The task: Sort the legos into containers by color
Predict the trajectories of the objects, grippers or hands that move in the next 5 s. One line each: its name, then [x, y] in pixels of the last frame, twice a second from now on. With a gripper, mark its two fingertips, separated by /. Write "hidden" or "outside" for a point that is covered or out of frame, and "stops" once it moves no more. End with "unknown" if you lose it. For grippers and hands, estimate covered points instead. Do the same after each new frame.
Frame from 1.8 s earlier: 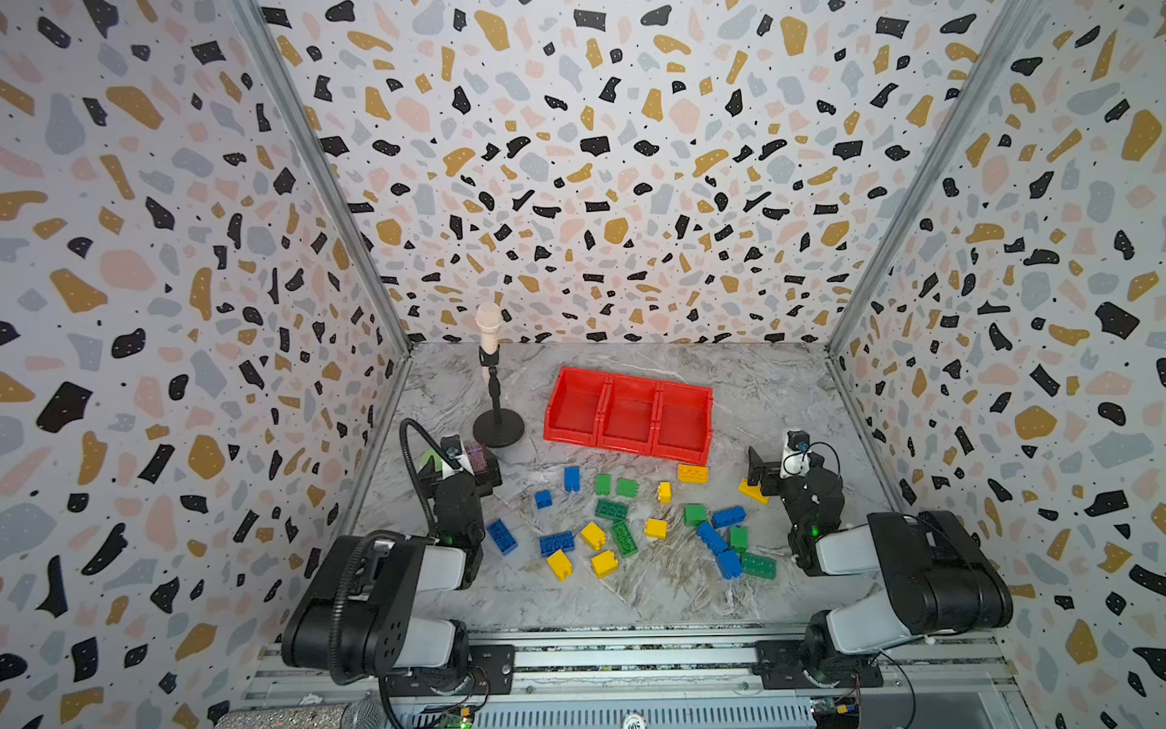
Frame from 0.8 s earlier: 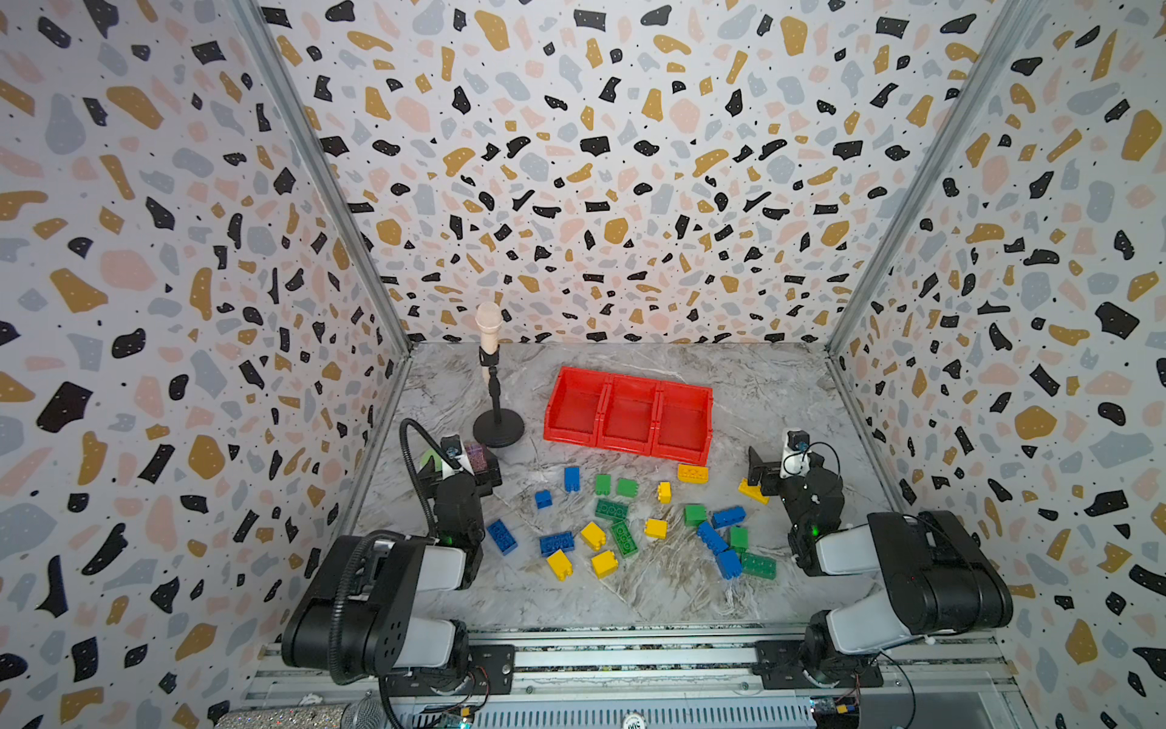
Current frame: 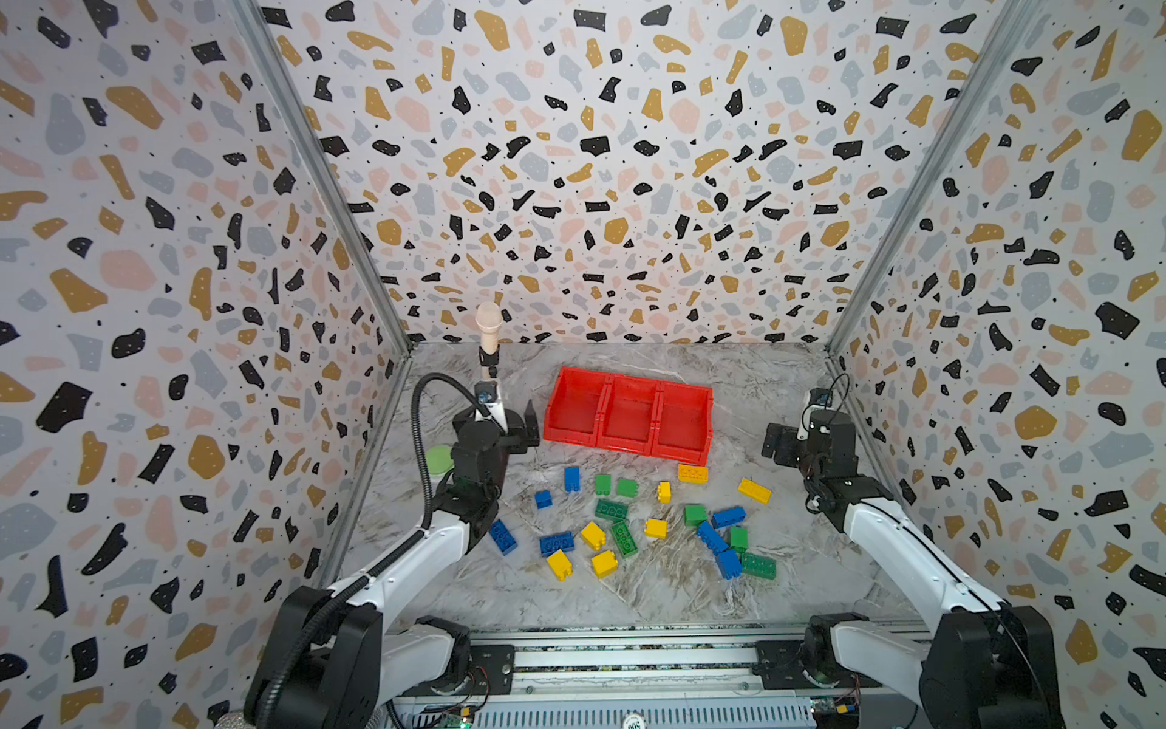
long yellow brick: [754, 490] [754, 490] hidden [751, 490] [751, 490] [751, 490] [733, 489] [718, 488] stops
left gripper: [468, 406]/[530, 401] [555, 432]/[615, 437] [581, 439]/[641, 448] [582, 439]/[642, 448] [580, 439]/[640, 448] [576, 439]/[637, 447] [563, 438]/[628, 445] [554, 438]/[620, 444] stops
right gripper: [767, 430]/[803, 436] [754, 468]/[775, 482] [736, 480]/[760, 497] [730, 481]/[757, 499] [733, 481]/[757, 498] [735, 481]/[754, 497] [725, 453]/[745, 468] [701, 443]/[724, 459] [678, 465]/[703, 479] [673, 467]/[701, 479] [674, 452]/[700, 461]

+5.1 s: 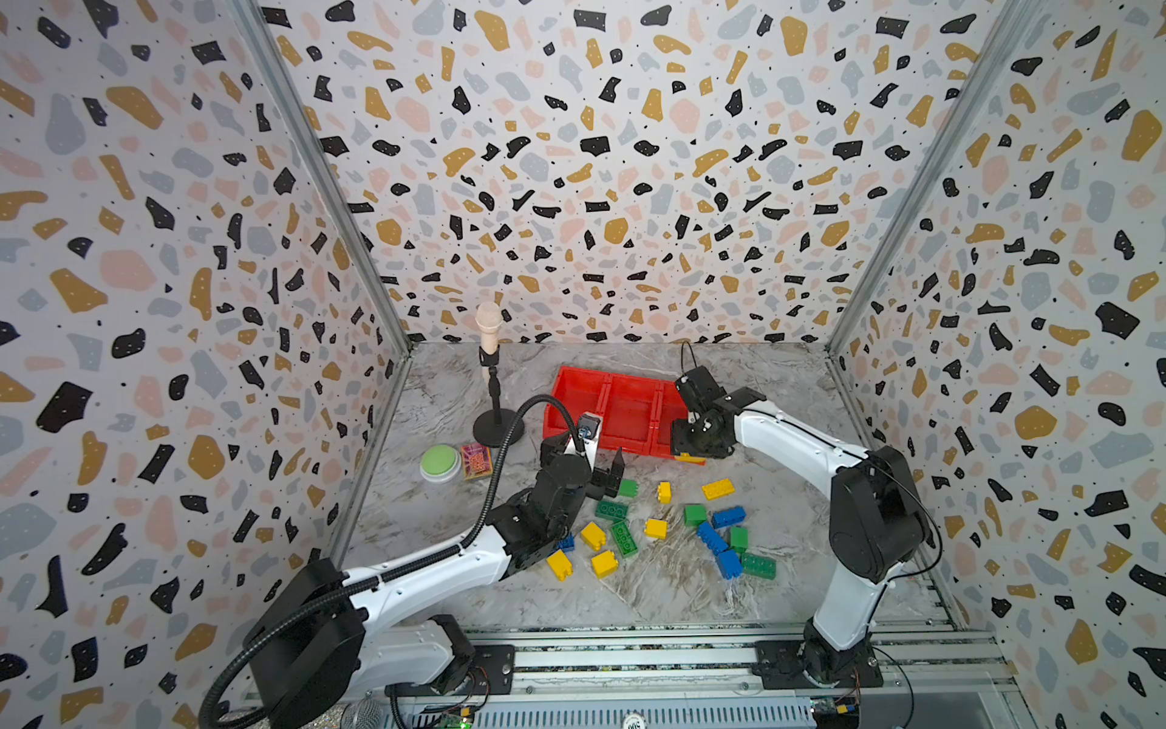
red three-compartment bin: [629, 414] [629, 414] [630, 413] [654, 405] [670, 401] stops
wide yellow brick: [691, 454] [681, 401] [681, 406] [698, 396] [712, 390] [712, 390] [712, 390] [712, 390] [712, 390] [712, 390] hidden
left gripper: [556, 443]/[621, 450] [554, 441]/[619, 448] [532, 450]/[600, 452] [544, 448]/[612, 449] [568, 455]/[637, 460] [584, 463]/[650, 474] [585, 465]/[650, 475] [574, 466]/[641, 475] [571, 467]/[638, 476] [572, 461]/[639, 470] [581, 447]/[647, 459]
right gripper: [674, 447]/[700, 456] [667, 394]/[694, 401] [668, 391]/[697, 400] [689, 379]/[716, 389] [706, 391]/[732, 404] [708, 452]/[731, 464] [703, 480]/[729, 490] [701, 489]/[726, 495] [703, 468]/[725, 474] [707, 414]/[729, 421] [705, 403]/[727, 410]

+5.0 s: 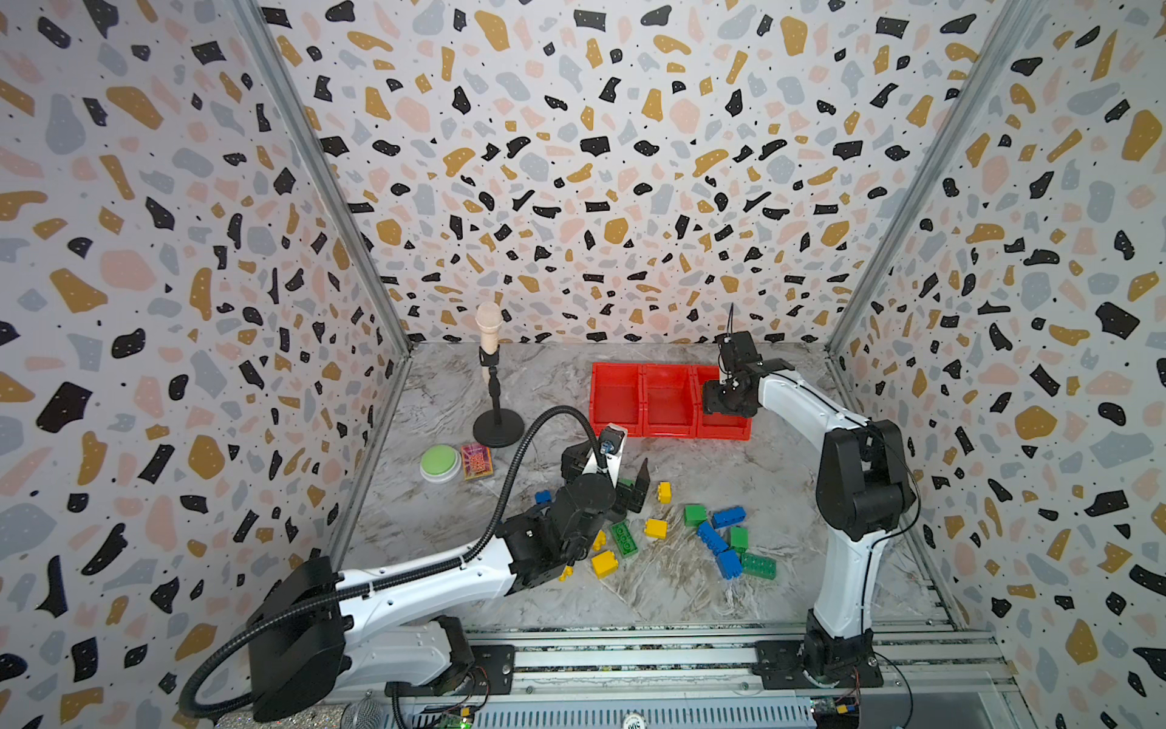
small yellow brick: [663, 492] [663, 492] [663, 492] [663, 492] [663, 492] hidden hidden [712, 412] stops
left gripper: [581, 447]/[647, 459] [573, 440]/[638, 449] [552, 452]/[621, 457] [534, 463]/[605, 461] [534, 467]/[605, 465] [563, 447]/[630, 456] [597, 431]/[662, 445] [601, 429]/[666, 443] [548, 490]/[624, 498] [519, 507]/[603, 506] [500, 519]/[587, 513]
right gripper: [705, 403]/[727, 410] [701, 394]/[730, 405] [669, 457]/[692, 468] [656, 474]/[680, 483] [656, 487]/[674, 494] [658, 452]/[676, 459] [692, 418]/[710, 425] [702, 399]/[725, 410] [657, 481]/[673, 496] [644, 512]/[662, 528] [637, 527]/[655, 542]

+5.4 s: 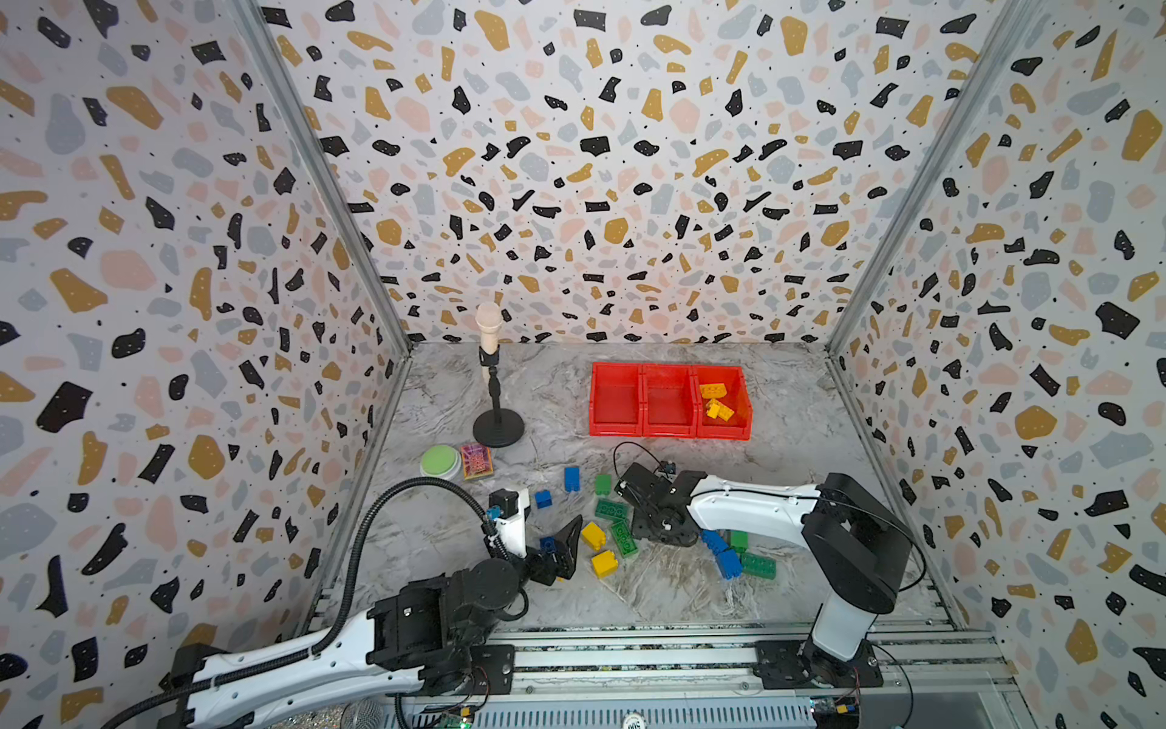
square yellow brick: [592, 536] [592, 536] [592, 536] [592, 536] [592, 536] [592, 536] hidden hidden hidden [692, 412] [709, 398]
left gripper: [494, 525]/[579, 518] [500, 522]/[587, 516] [561, 474]/[636, 480] [606, 425]/[671, 438] [569, 439]/[638, 444] [514, 477]/[581, 472] [492, 501]/[548, 492] [482, 512]/[535, 500] [491, 509]/[544, 498] [568, 452]/[629, 453] [591, 419]/[651, 424]
right gripper: [636, 525]/[654, 538] [638, 505]/[655, 517] [689, 437]/[703, 449] [720, 391]/[736, 405] [692, 406]/[707, 420] [634, 467]/[647, 484] [592, 517]/[609, 536] [581, 529]/[598, 546] [591, 516]/[604, 533] [676, 419]/[689, 434] [705, 387]/[720, 400]

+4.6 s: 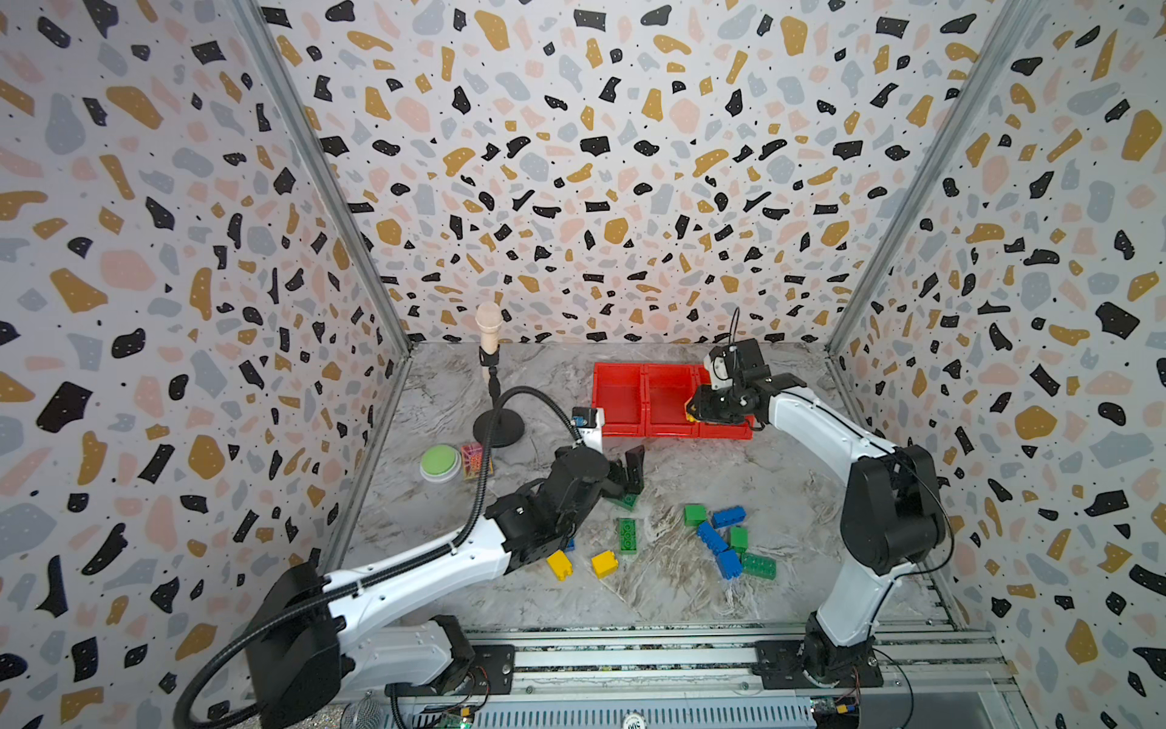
square yellow brick: [692, 412] [712, 396] [716, 399] [716, 399] [716, 399] [716, 399] [716, 399] hidden [716, 399] stops
square yellow brick: [603, 563] [603, 563] [603, 563] [603, 563] hidden hidden hidden hidden hidden [720, 390] [720, 390]
left gripper: [579, 443]/[641, 447] [592, 416]/[653, 421] [577, 427]/[639, 429] [521, 495]/[580, 485] [490, 516]/[544, 504] [481, 519]/[536, 508] [489, 516]/[542, 505] [528, 484]/[584, 478] [556, 460]/[610, 458] [543, 468]/[596, 464] [536, 499]/[583, 495]
right gripper: [689, 405]/[701, 419] [708, 384]/[722, 397] [696, 391]/[715, 406] [621, 480]/[635, 499] [591, 554]/[603, 578] [590, 560]/[603, 582] [589, 556]/[601, 576] [652, 454]/[665, 470] [697, 396]/[712, 408] [707, 382]/[727, 394] [702, 395]/[723, 410]

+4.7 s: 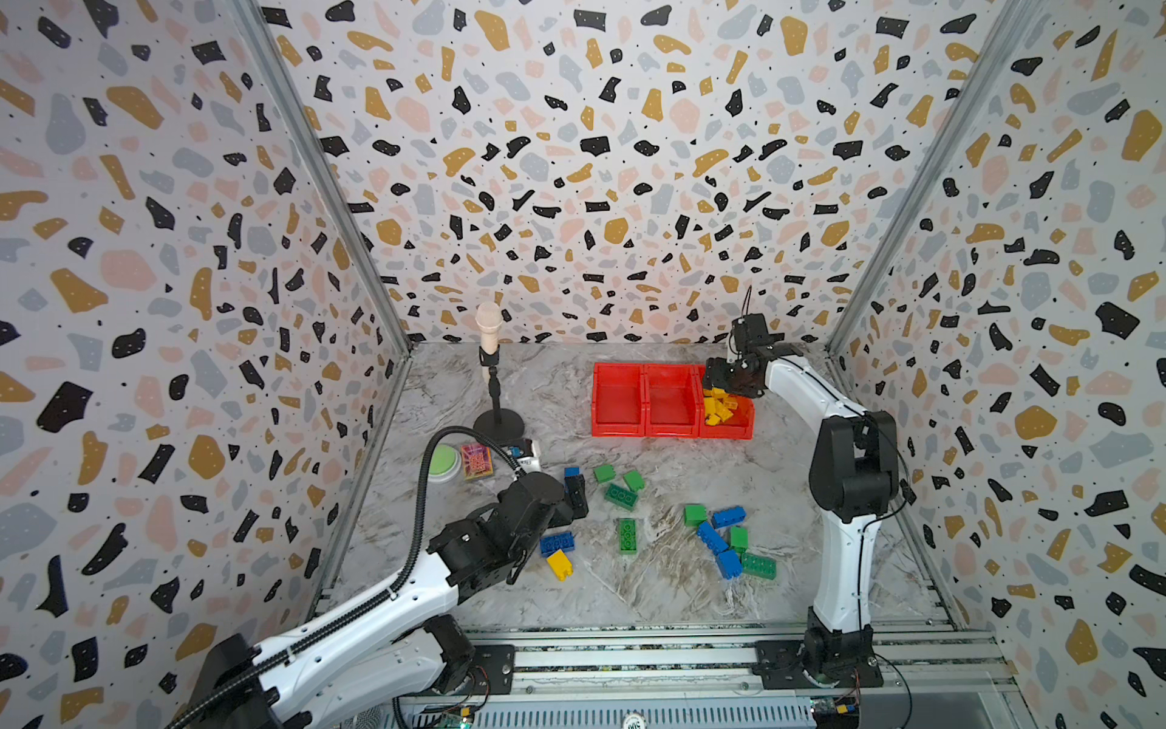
square yellow brick: [559, 565] hidden hidden hidden hidden hidden hidden hidden hidden [731, 417] hidden
left gripper: [528, 479]/[581, 474] [543, 516]/[584, 514] [558, 552]/[588, 555] [564, 561]/[589, 563] [572, 560]/[590, 563] [621, 529]/[639, 532] [681, 442]/[698, 448] [702, 389]/[715, 399] [715, 380]/[728, 393] [695, 377]/[710, 391] [587, 432]/[609, 437]
right gripper: [705, 379]/[729, 392] [700, 410]/[718, 426] [695, 440]/[707, 460] [691, 465]/[710, 487] [694, 467]/[716, 488] [694, 474]/[722, 496] [723, 466]/[747, 489] [744, 450]/[762, 470] [748, 452]/[766, 474] [727, 459]/[741, 477] [656, 473]/[668, 491]

